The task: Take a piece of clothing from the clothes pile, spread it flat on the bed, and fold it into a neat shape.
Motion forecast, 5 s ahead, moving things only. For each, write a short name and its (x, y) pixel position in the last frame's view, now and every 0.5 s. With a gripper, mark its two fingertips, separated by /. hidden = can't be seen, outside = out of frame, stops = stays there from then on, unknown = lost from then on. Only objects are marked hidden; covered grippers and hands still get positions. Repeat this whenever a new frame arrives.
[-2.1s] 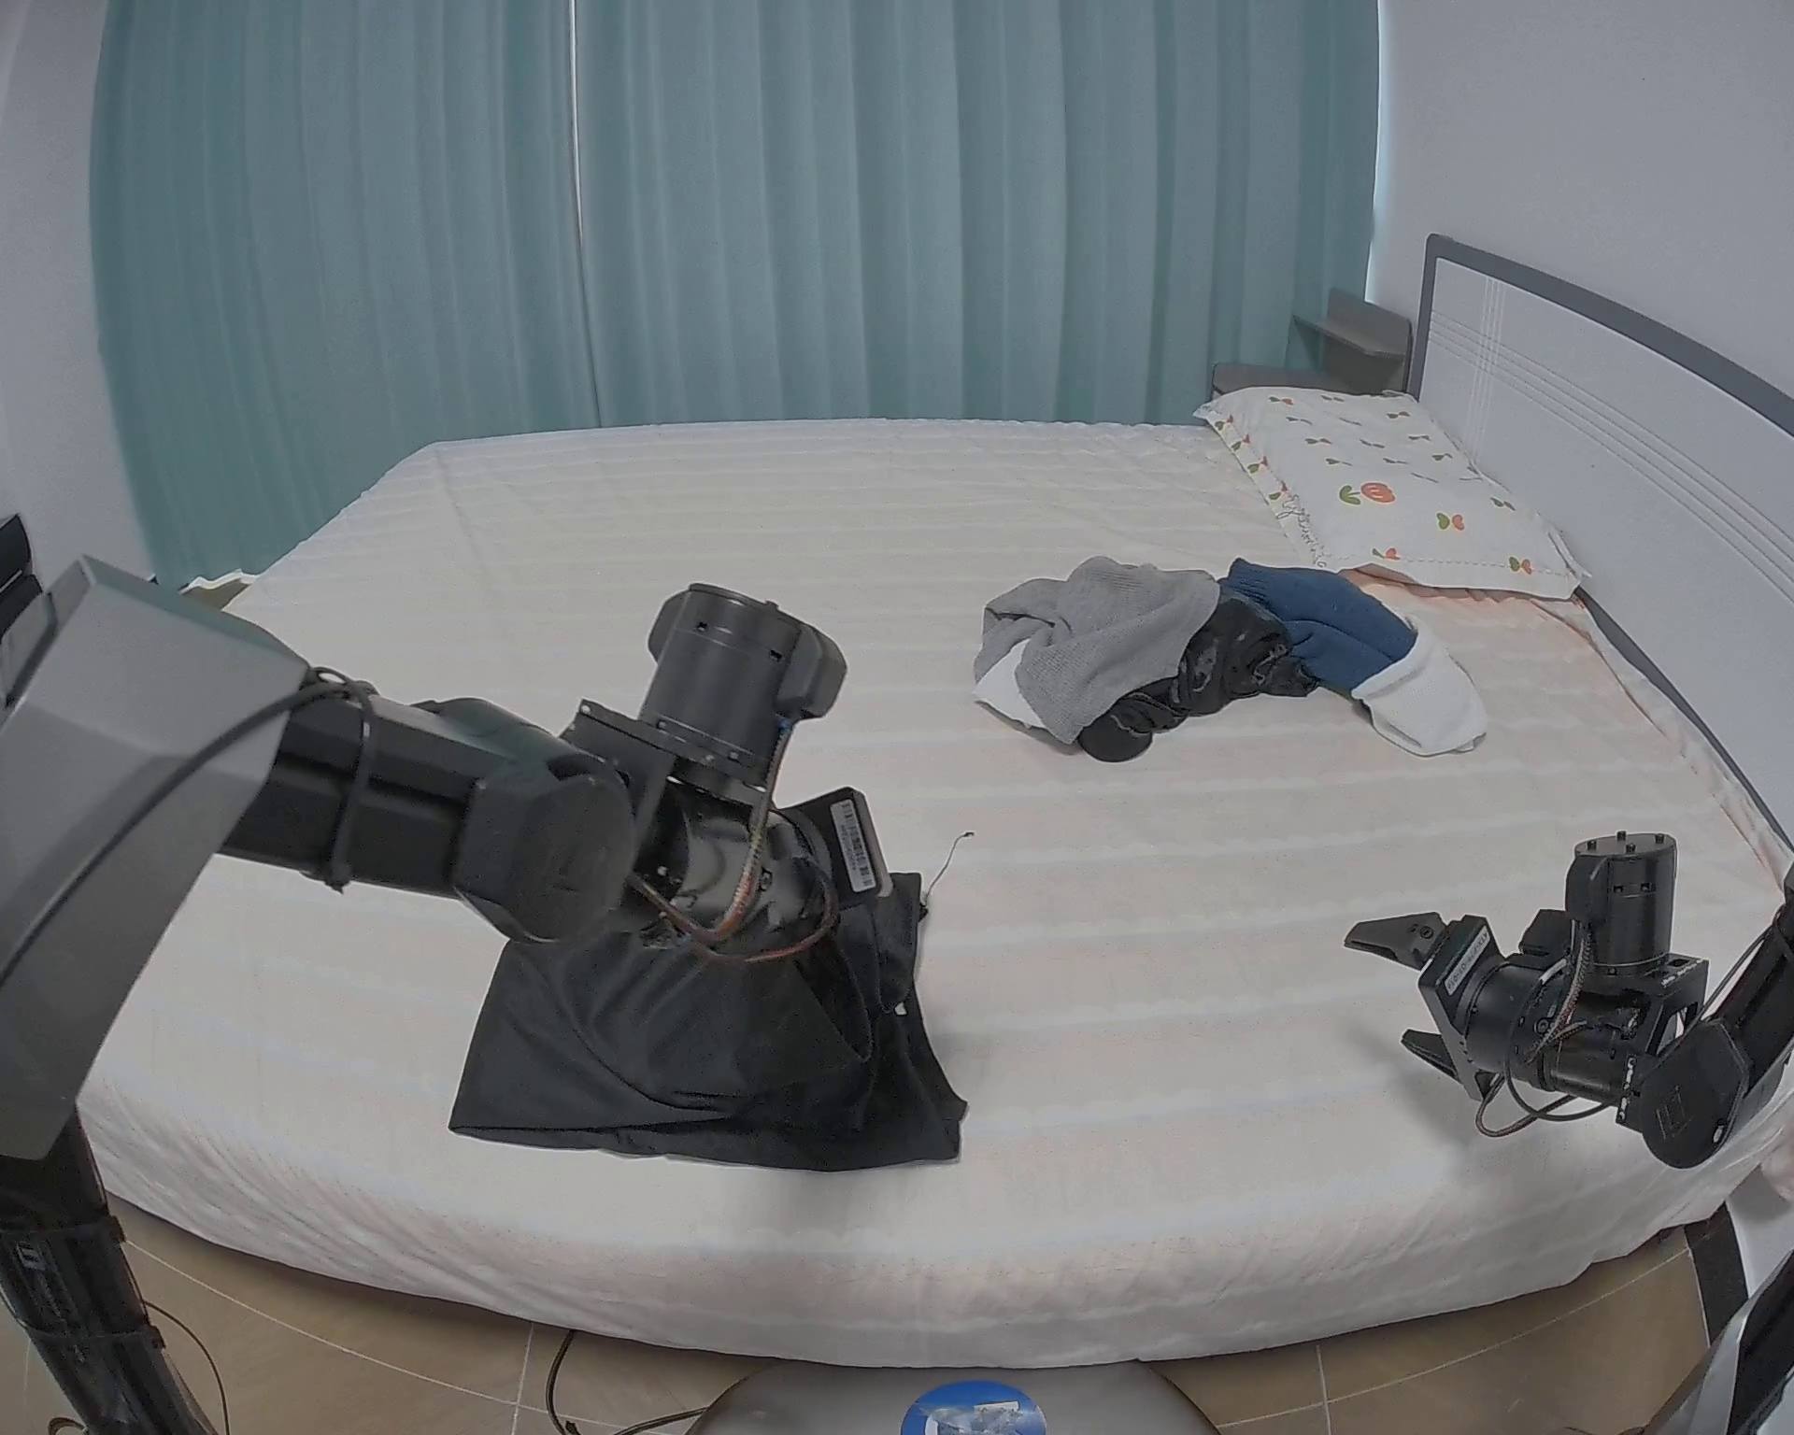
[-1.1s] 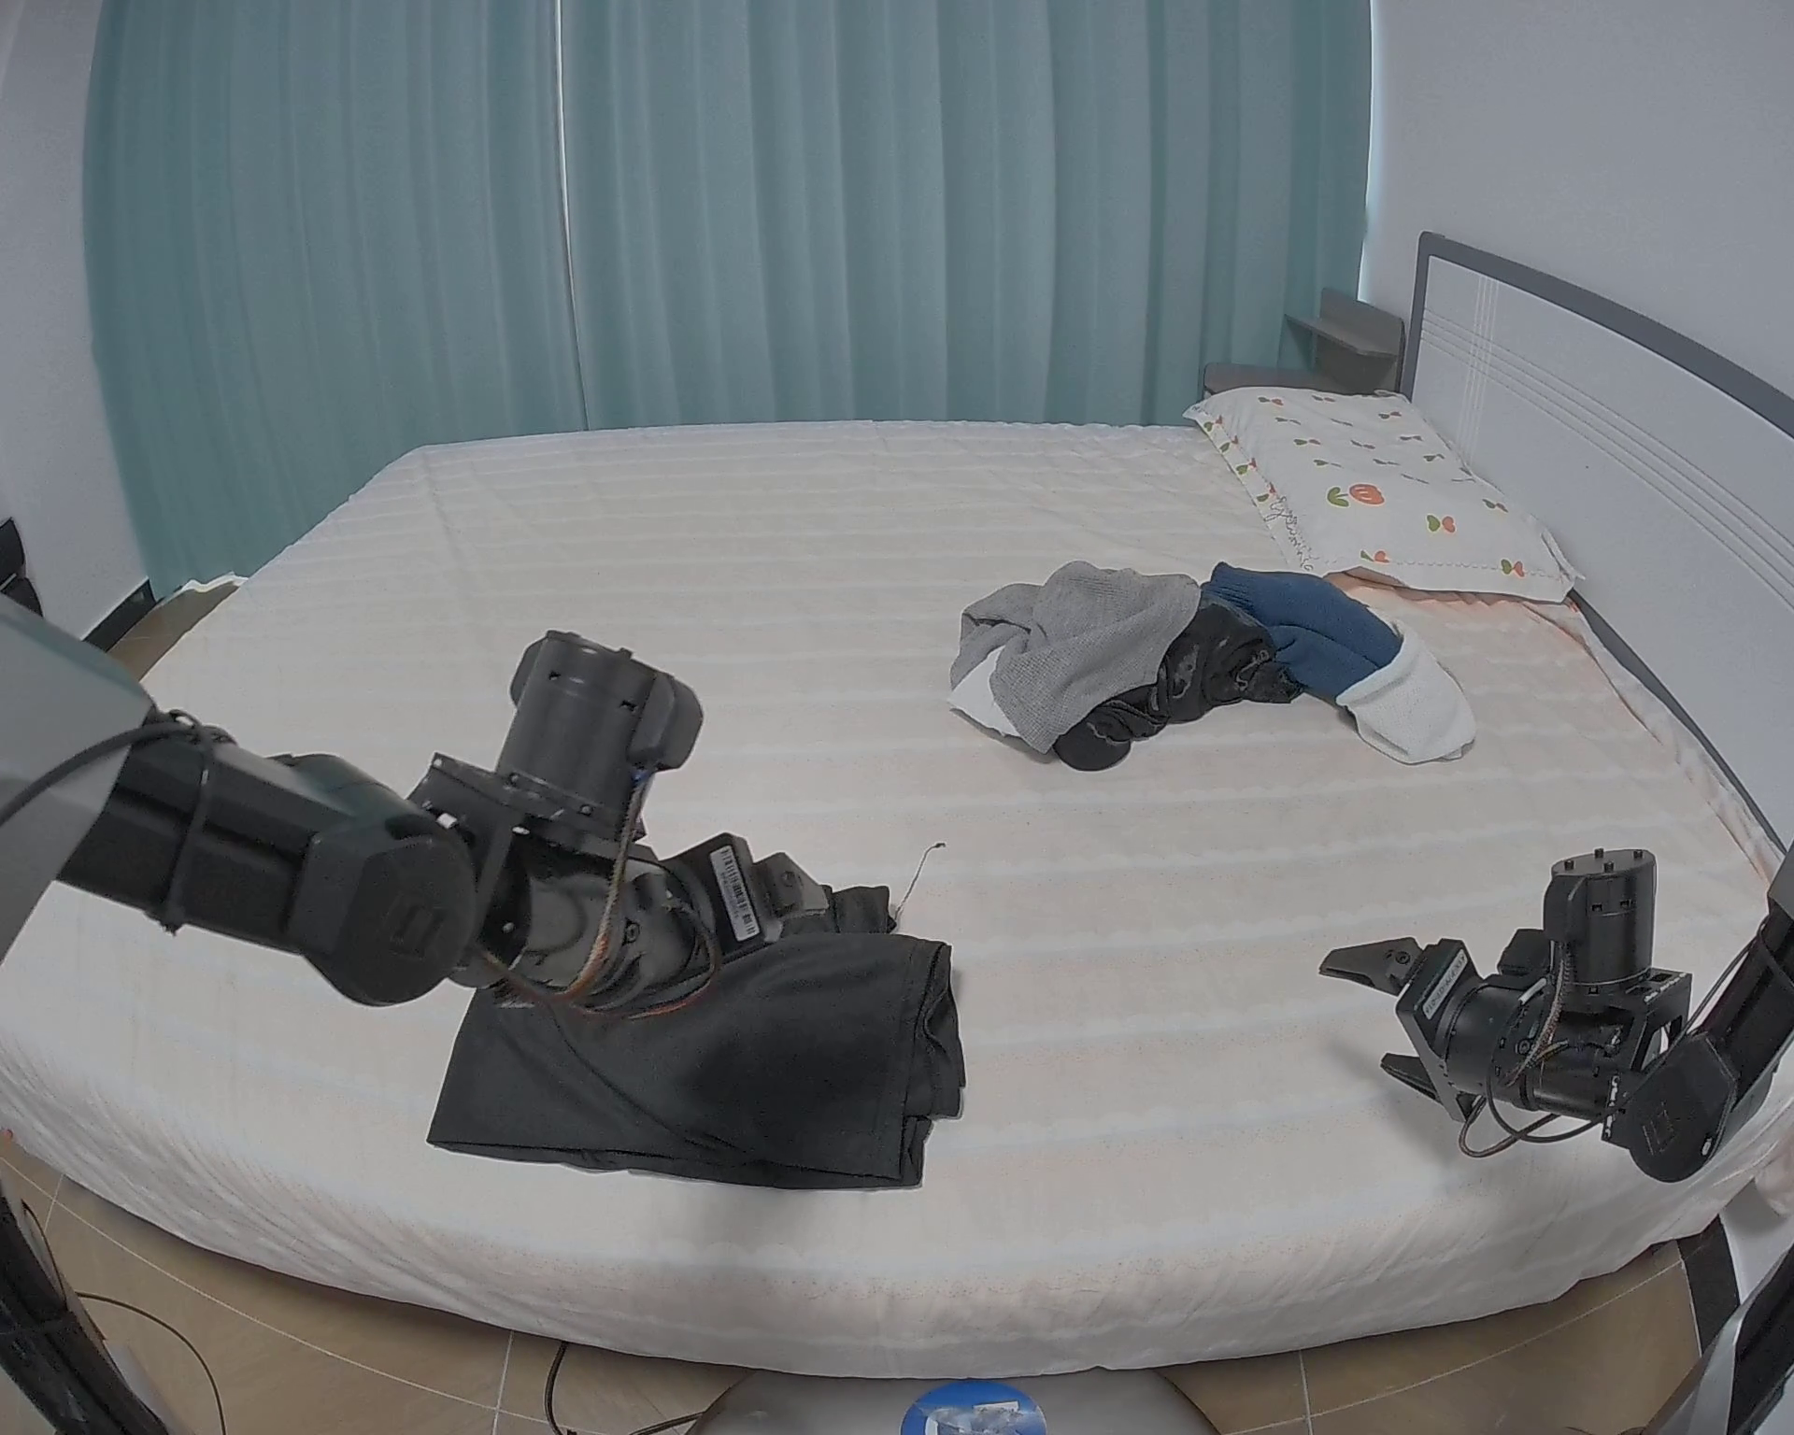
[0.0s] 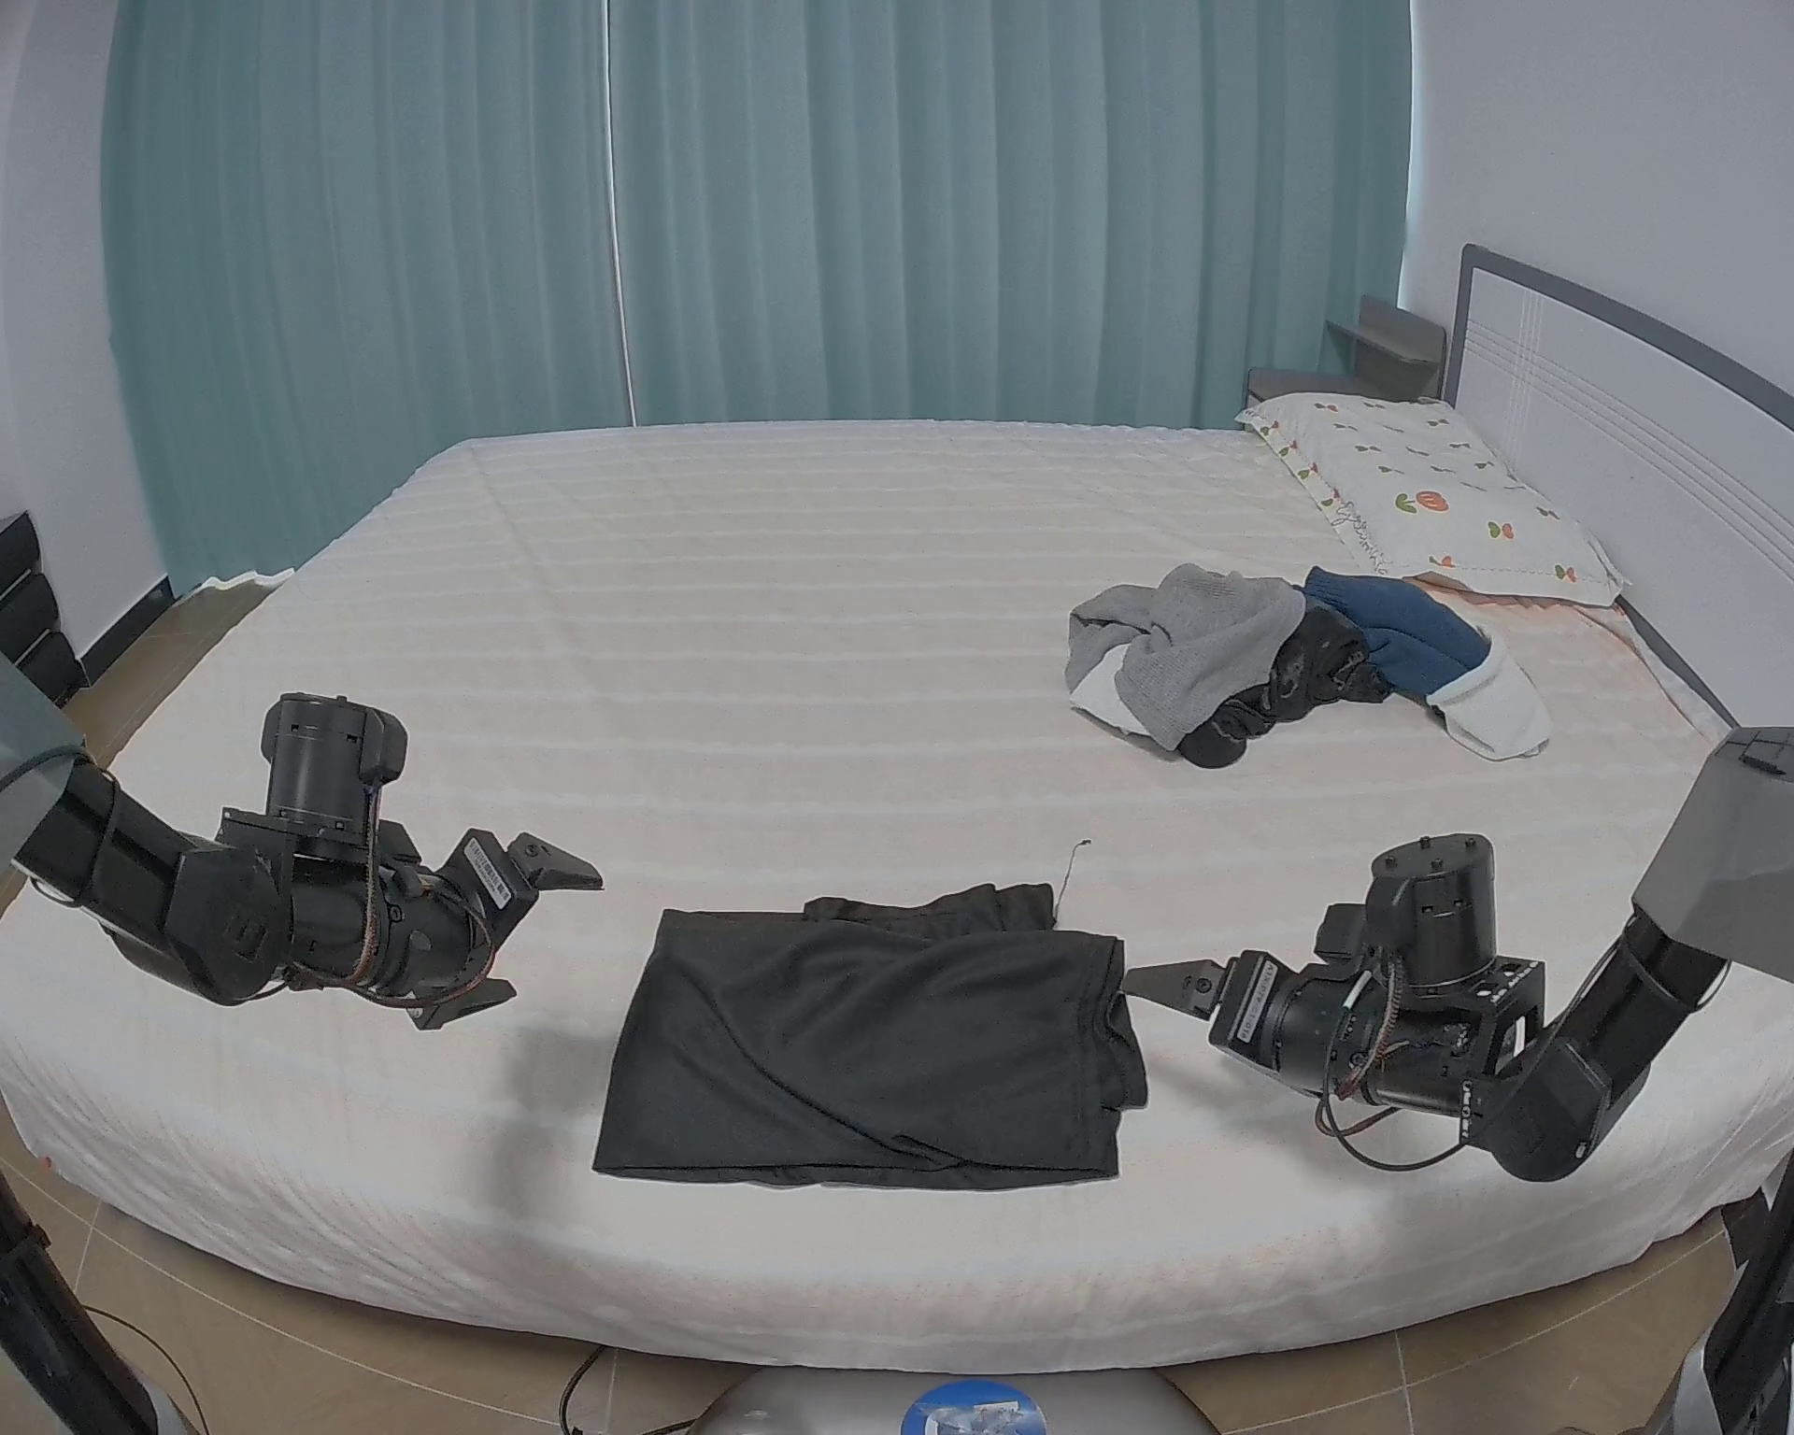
black trousers: (875, 1045) (959, 1062) stops
robot's left gripper: (515, 990)/(599, 887) (625, 960)/(712, 869) (713, 973)/(808, 895) (720, 935)/(725, 931) (710, 947)/(715, 943) (706, 951)/(711, 947) (714, 927)/(723, 919) (707, 968)/(788, 889) (735, 935)/(740, 929) (727, 941)/(732, 936) (724, 944)/(731, 937)
robot's right gripper: (1129, 964)/(1221, 1019) (1119, 939)/(1209, 996) (1124, 944)/(1211, 1001) (1120, 919)/(1204, 977) (1187, 950)/(1192, 953) (1184, 890)/(1189, 894) (1148, 873)/(1206, 914) (1136, 868)/(1217, 926) (1131, 876)/(1212, 932) (1168, 880)/(1172, 883) (1170, 871)/(1177, 876)

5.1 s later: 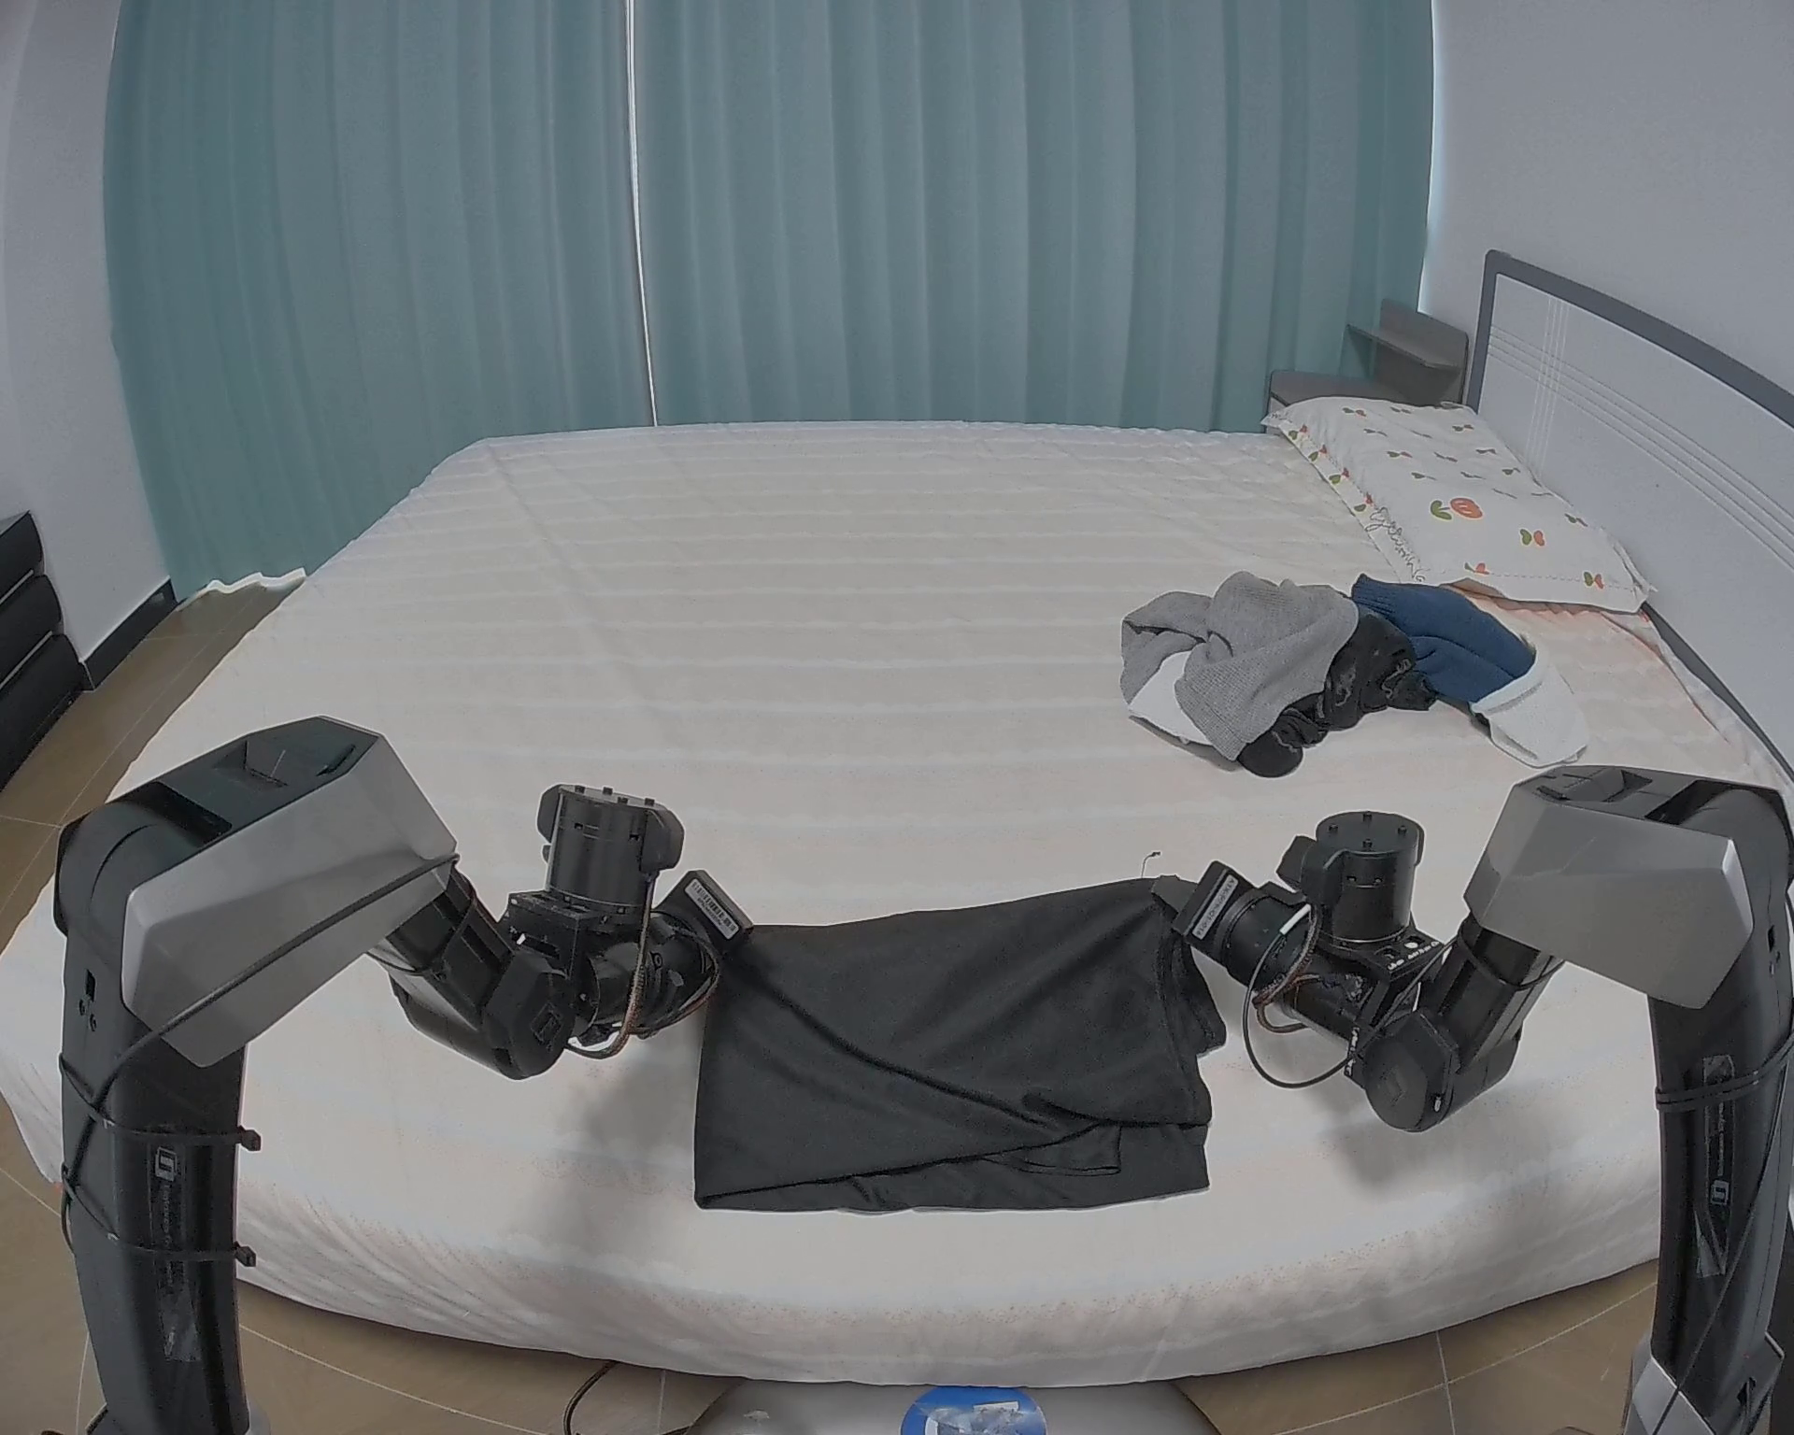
robot's left gripper: (715, 955)/(740, 928) (680, 981)/(761, 893) (669, 983)/(749, 894) (669, 982)/(749, 894) (670, 983)/(750, 895) (644, 1037)/(735, 953) (658, 1155)/(762, 1080) (719, 1182)/(759, 1158) (709, 1185)/(716, 1180) stops
robot's right gripper: (1162, 868)/(1185, 884) (1175, 930)/(1244, 968) (1170, 1016)/(1241, 1031) (1148, 1057)/(1202, 1066) (1197, 1093)/(1201, 1094) (1215, 1094)/(1219, 1094) (1208, 1097)/(1212, 1097) (1207, 1097)/(1211, 1098) (1209, 1092)/(1213, 1092) (1183, 1081)/(1235, 1087) (1121, 933)/(1203, 955)

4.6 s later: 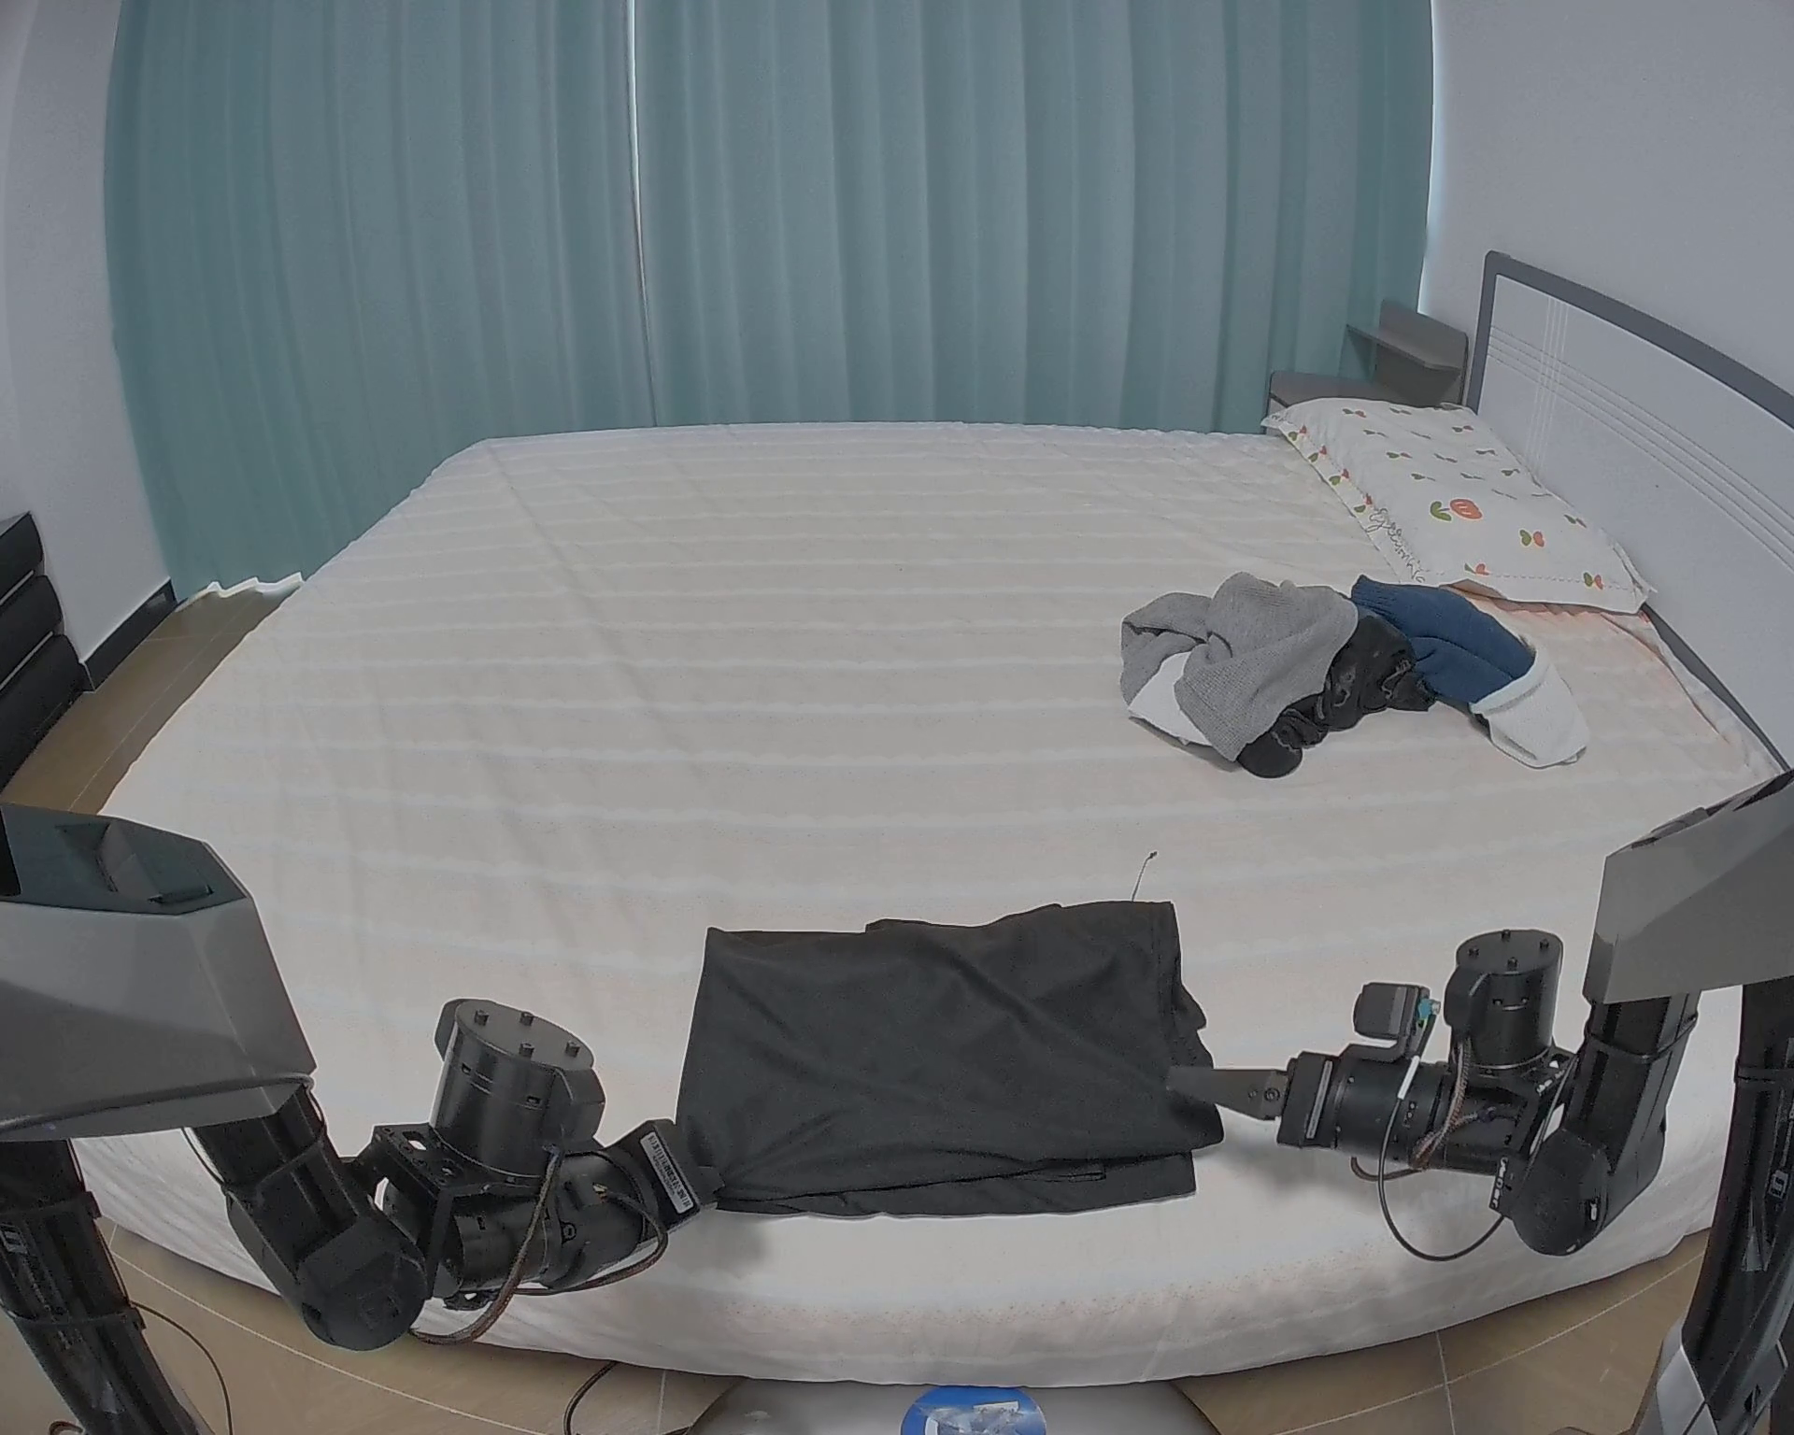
robot's left gripper: (706, 1186)/(714, 1181) (708, 1190)/(715, 1185) (708, 1198)/(716, 1194) (707, 1199)/(715, 1194) (649, 1183)/(756, 1113) (644, 986)/(735, 893) (676, 972)/(742, 907) (706, 953)/(710, 948) (702, 948)/(707, 943) (669, 991)/(750, 913) (639, 996)/(724, 909)
robot's right gripper: (1174, 1055)/(1241, 1064) (1108, 915)/(1191, 937) (1141, 896)/(1146, 897) (1143, 893)/(1155, 897) (1129, 891)/(1206, 933) (1152, 1055)/(1232, 1089) (1146, 1088)/(1219, 1119) (1199, 1110)/(1204, 1112) (1202, 1140)/(1207, 1142) (1164, 1092)/(1248, 1123) (1135, 902)/(1212, 952)

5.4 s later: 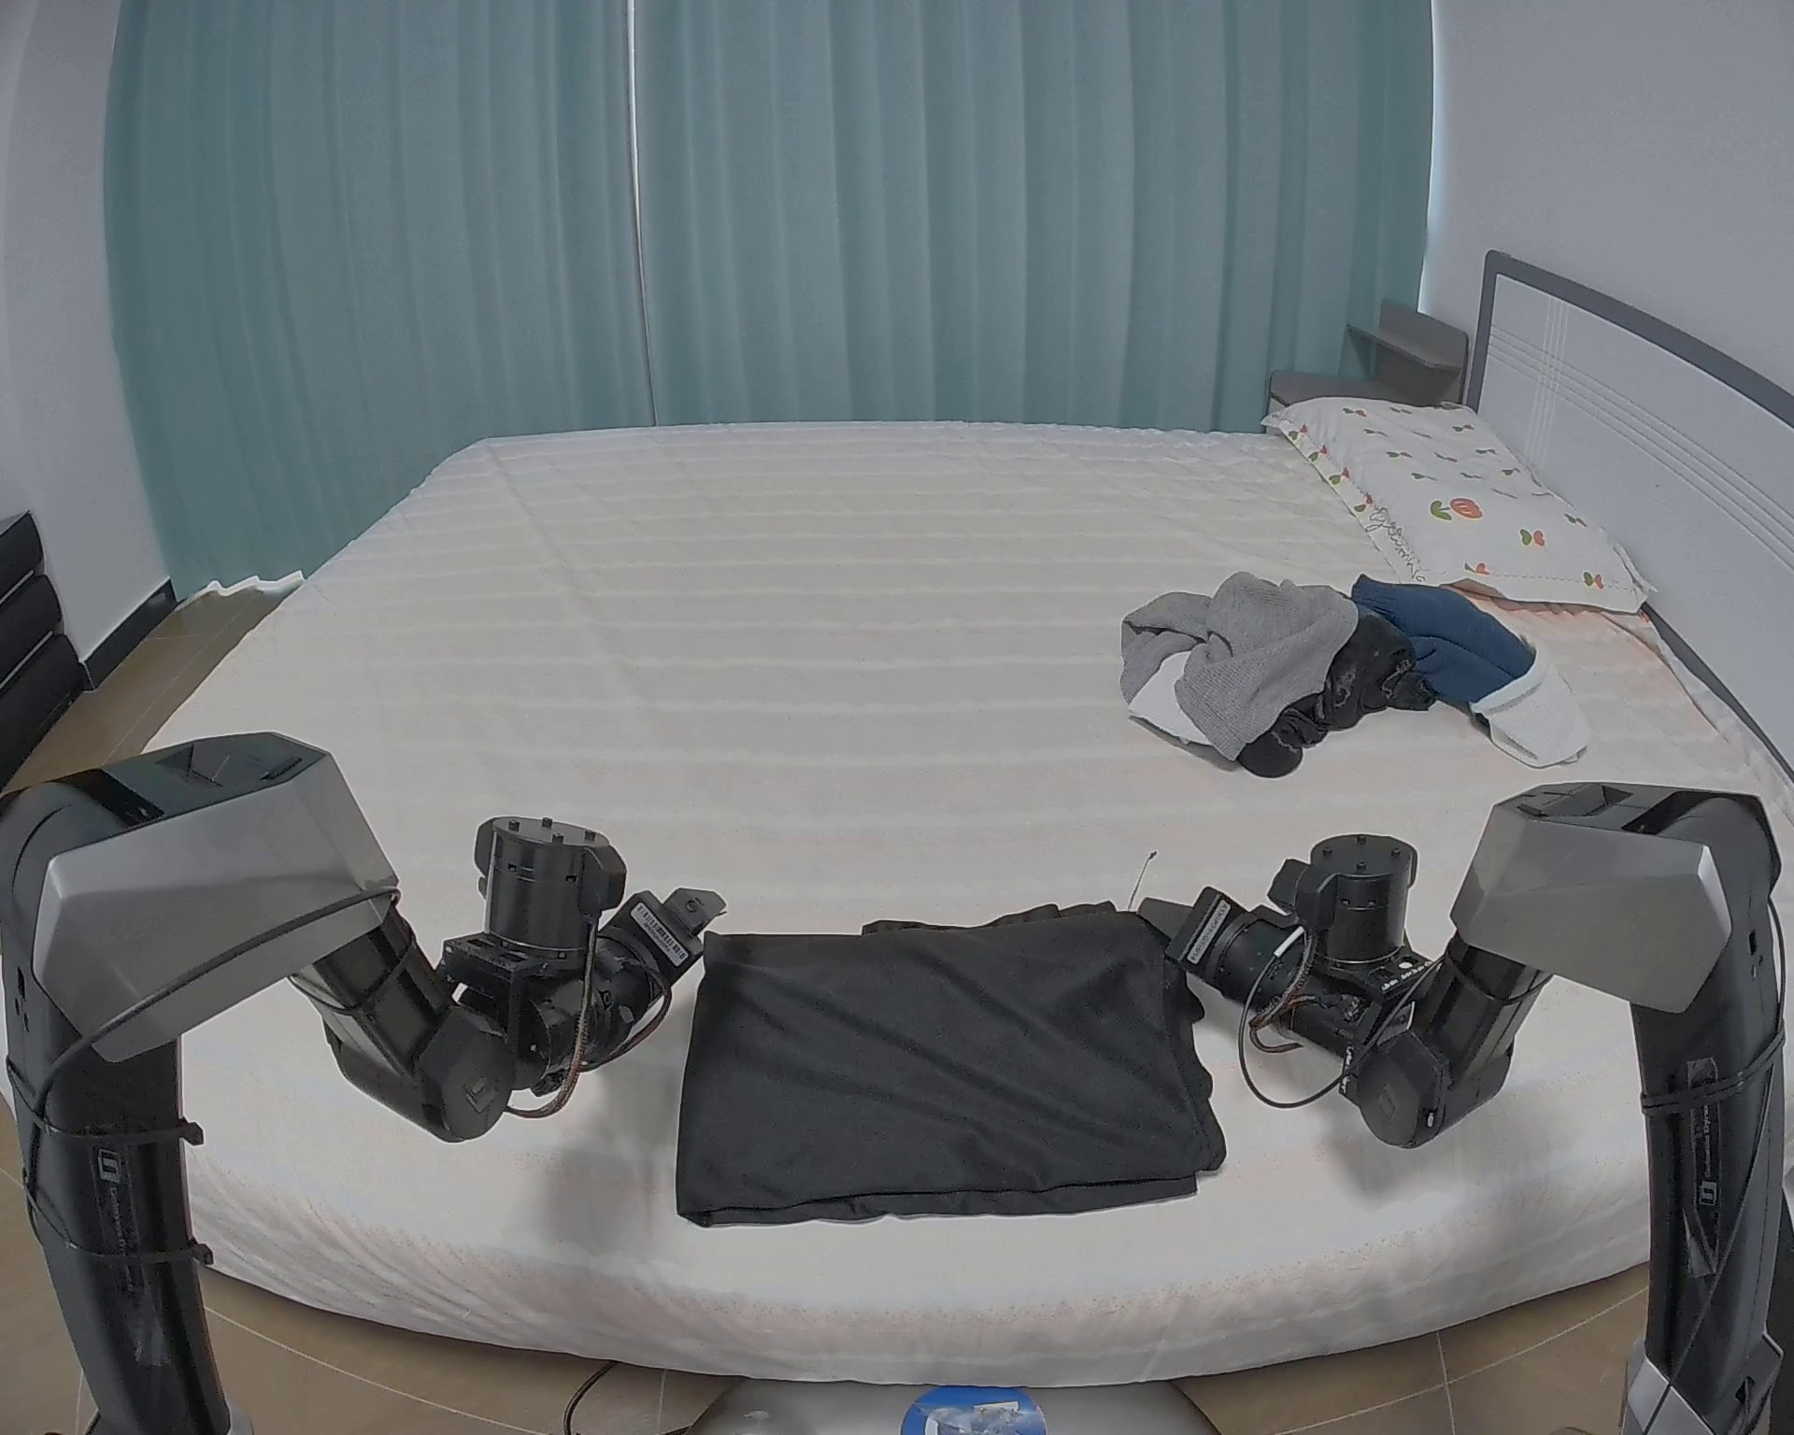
robot's left gripper: (630, 995)/(715, 908) (627, 994)/(713, 907) (623, 999)/(710, 912) (654, 1032)/(746, 953) (706, 1071)/(815, 1021) (746, 1051)/(754, 1047) (731, 1048)/(739, 1044) (722, 1044)/(731, 1040) (711, 1050)/(719, 1046) stops
robot's right gripper: (1155, 895)/(1172, 906) (1180, 872)/(1184, 875) (1168, 855)/(1200, 879) (1207, 911)/(1284, 972) (1251, 935)/(1324, 1004) (1252, 933)/(1325, 1002) (1253, 938)/(1325, 1007) (1250, 944)/(1323, 1013) (1231, 959)/(1306, 1026) (1216, 970)/(1293, 1035) (1214, 971)/(1291, 1036)

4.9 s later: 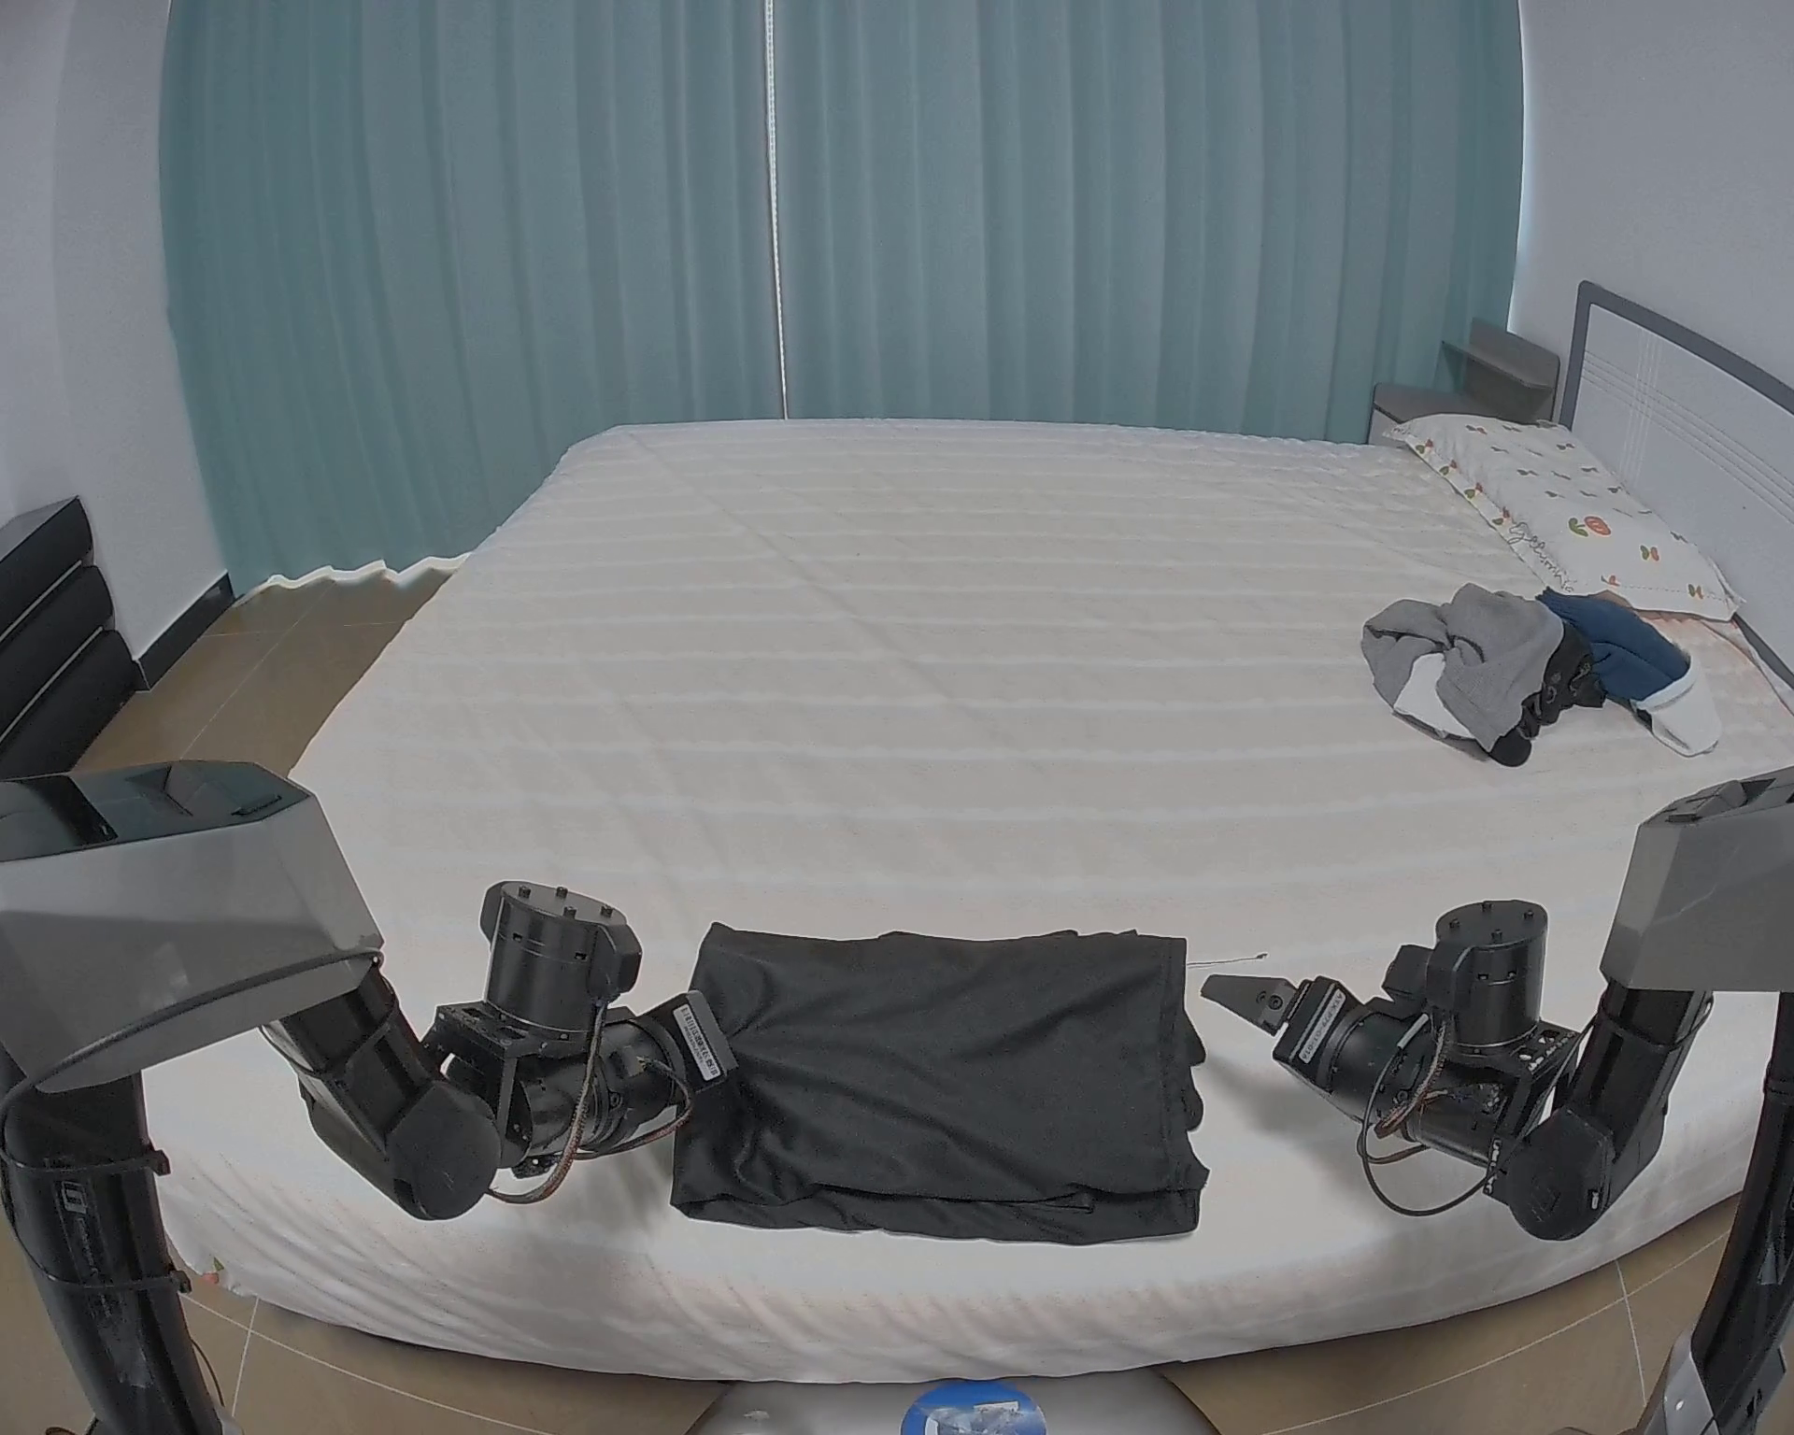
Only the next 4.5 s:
robot's left gripper: (706, 1047)/(714, 1043) (703, 1049)/(712, 1044) (671, 1073)/(751, 1030) (618, 1050)/(732, 987) (505, 983)/(628, 924) (265, 919)/(389, 875) (21, 1001)/(123, 1008) outside/(39, 1121) (14, 1168)/(118, 1190) (88, 1193)/(215, 1267)
robot's right gripper: (1214, 972)/(1292, 1037) (1207, 976)/(1286, 1040) (1201, 981)/(1280, 1045) (1200, 975)/(1279, 1039) (1249, 968)/(1339, 1018) (1442, 952)/(1540, 959) (1661, 1016)/(1747, 988) (1700, 1175)/outside (1685, 1206)/(1792, 1120) (1672, 1219)/(1770, 1155)

